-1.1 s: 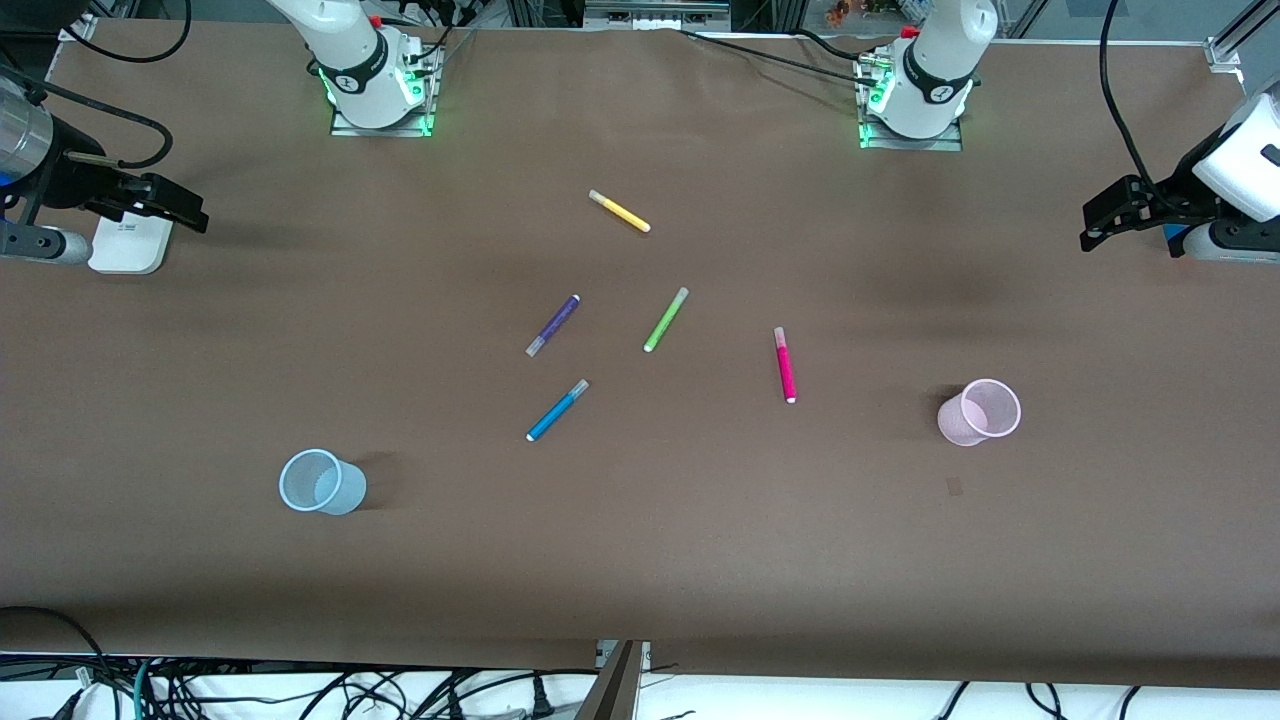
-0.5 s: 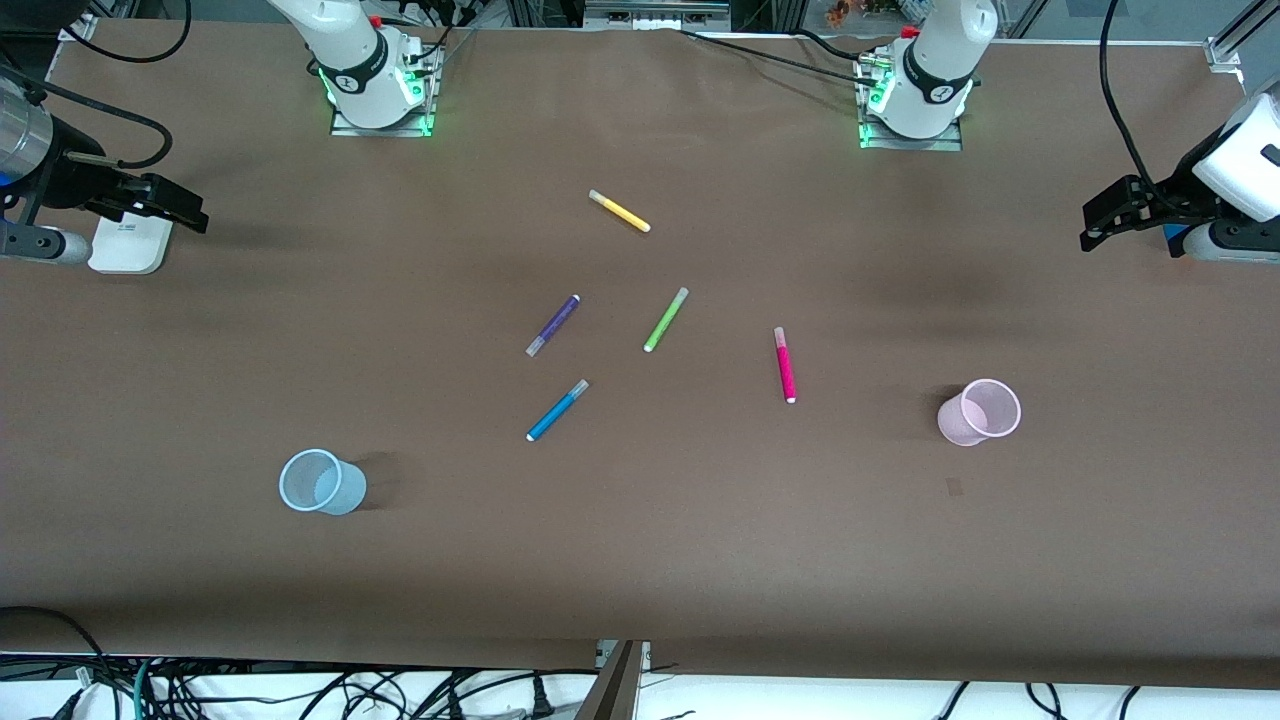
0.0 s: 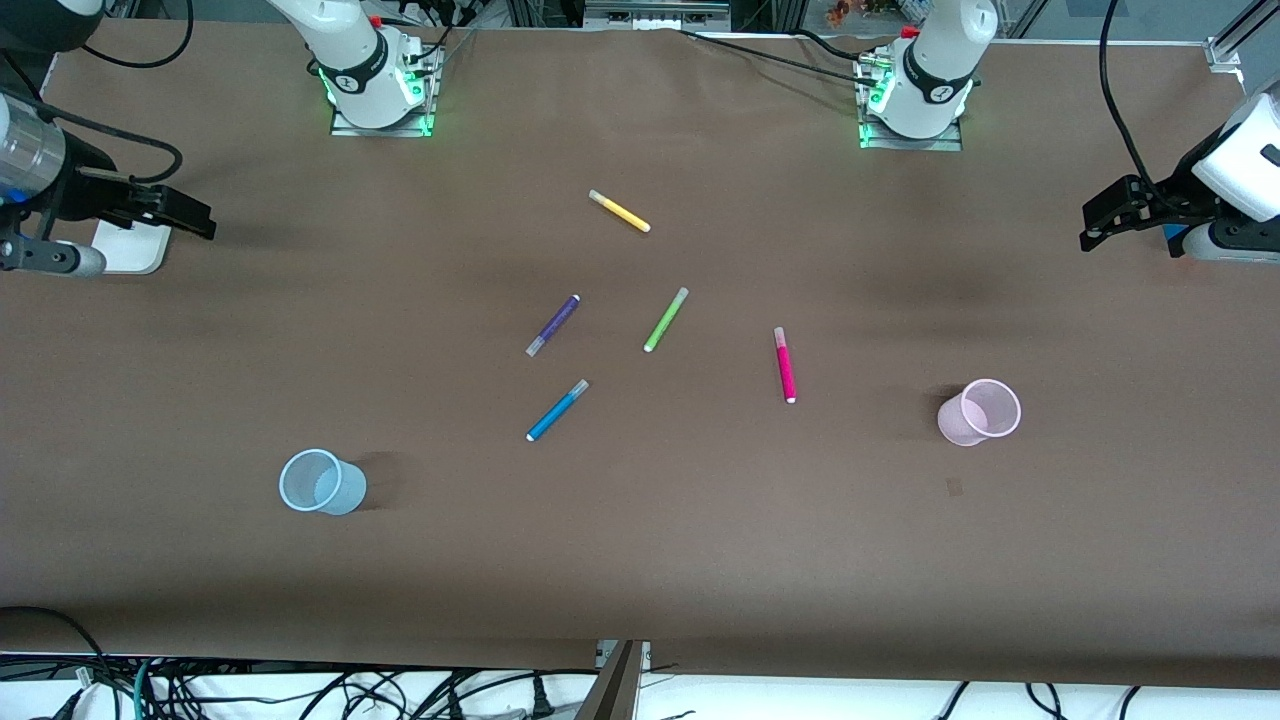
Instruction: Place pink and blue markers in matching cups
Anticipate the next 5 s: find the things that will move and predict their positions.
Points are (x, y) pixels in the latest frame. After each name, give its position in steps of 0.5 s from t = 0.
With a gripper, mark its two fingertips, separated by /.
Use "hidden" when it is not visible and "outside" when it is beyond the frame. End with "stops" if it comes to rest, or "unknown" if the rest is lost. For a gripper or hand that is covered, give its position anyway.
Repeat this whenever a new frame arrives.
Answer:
blue marker: (556, 410) (556, 410) (556, 410) (556, 410) (556, 410) (556, 410) (556, 410) (553, 412) (524, 426) (423, 418) (362, 432)
pink marker: (784, 364) (784, 364) (784, 364) (784, 364) (784, 364) (784, 364) (784, 364) (784, 364) (784, 364) (788, 365) (827, 370)
robot's left gripper: (1084, 244)/(1166, 249) (1083, 244)/(1165, 249) (1080, 241)/(1161, 246) (1051, 239)/(1130, 247) (953, 278)/(1021, 290) (862, 334)/(921, 347) (793, 346)/(846, 356) (756, 329)/(806, 335) (754, 328)/(801, 336) (774, 334)/(786, 336) (826, 329)/(836, 332)
robot's right gripper: (132, 222)/(208, 232) (144, 241)/(218, 248) (234, 284)/(303, 297) (383, 361)/(437, 387) (463, 400)/(508, 429) (511, 402)/(554, 429) (532, 401)/(572, 426) (548, 415)/(564, 424) (515, 429)/(524, 434) (410, 421)/(419, 426) (328, 438)/(335, 444)

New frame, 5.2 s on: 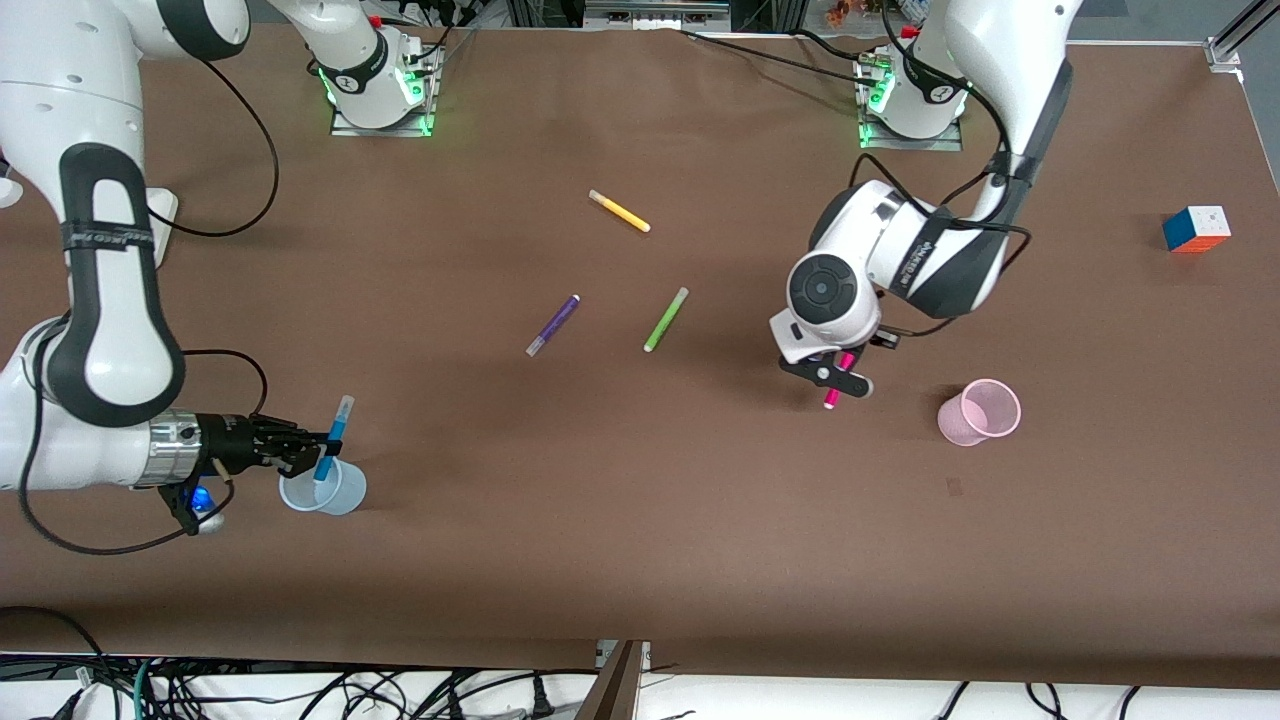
blue marker: (334, 438) (317, 448) (304, 456) (316, 463) (324, 484) stops
pink marker: (844, 372) (931, 386) (1005, 400) (994, 409) stops
robot's left gripper: (856, 332)/(866, 335) (968, 337)/(978, 342) (1063, 355)/(1071, 364) (1057, 366)/(1064, 375) (1037, 351)/(1071, 390) (979, 328)/(1040, 355) (969, 328)/(1030, 340) (1041, 322)/(1117, 331) (1074, 296)/(1154, 292) (1065, 275)/(1145, 271) (1059, 273)/(1139, 269)
robot's right gripper: (331, 442)/(337, 448) (315, 453)/(318, 459) (307, 457)/(308, 465) (318, 457)/(319, 465) (308, 444)/(310, 479) (236, 399)/(278, 423) (132, 267)/(202, 288) (146, 251)/(220, 270) (149, 249)/(223, 268) (152, 233)/(225, 246) (150, 210)/(223, 222)

